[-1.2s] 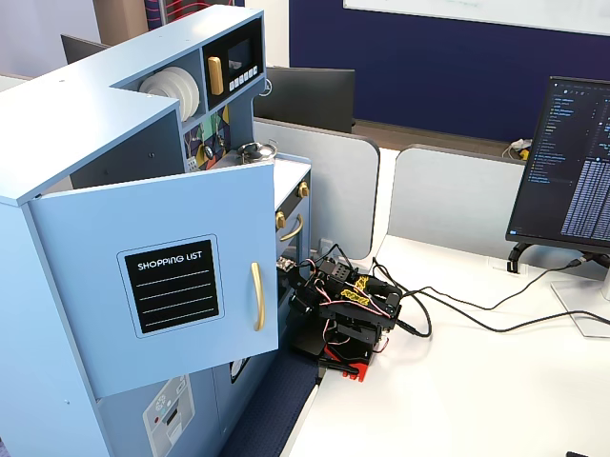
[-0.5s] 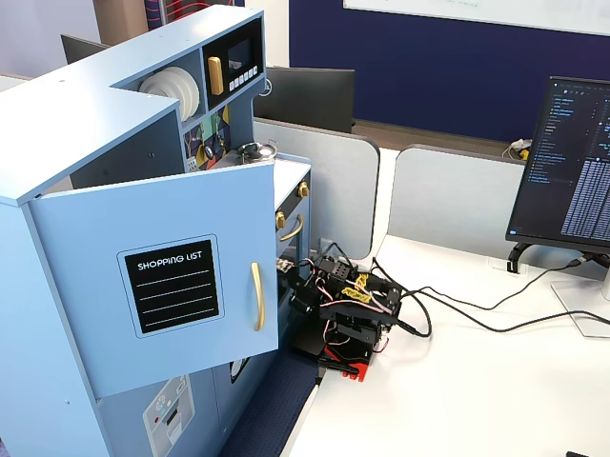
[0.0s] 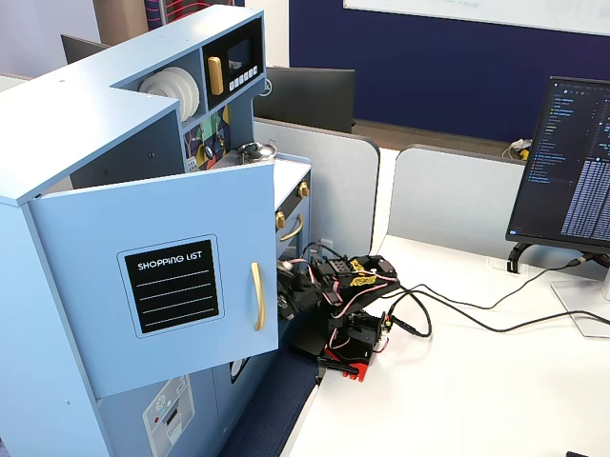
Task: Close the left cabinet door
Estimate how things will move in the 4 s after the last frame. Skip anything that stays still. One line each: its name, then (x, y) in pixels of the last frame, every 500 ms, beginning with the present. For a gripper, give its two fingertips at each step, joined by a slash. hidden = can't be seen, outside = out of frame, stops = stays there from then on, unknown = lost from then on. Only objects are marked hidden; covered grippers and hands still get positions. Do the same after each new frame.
light blue cabinet door with shopping list: (167, 277) (167, 277) (167, 277) (164, 271) (155, 259) (144, 254) (132, 249) (125, 247) (125, 247)
black robot gripper: (257, 326)/(264, 333) (278, 364)/(289, 371) (282, 388)/(295, 396) (252, 379)/(264, 391) (230, 356)/(239, 368) (236, 335)/(244, 344) (243, 315)/(249, 321) (257, 310)/(261, 313) (281, 327)/(285, 330)

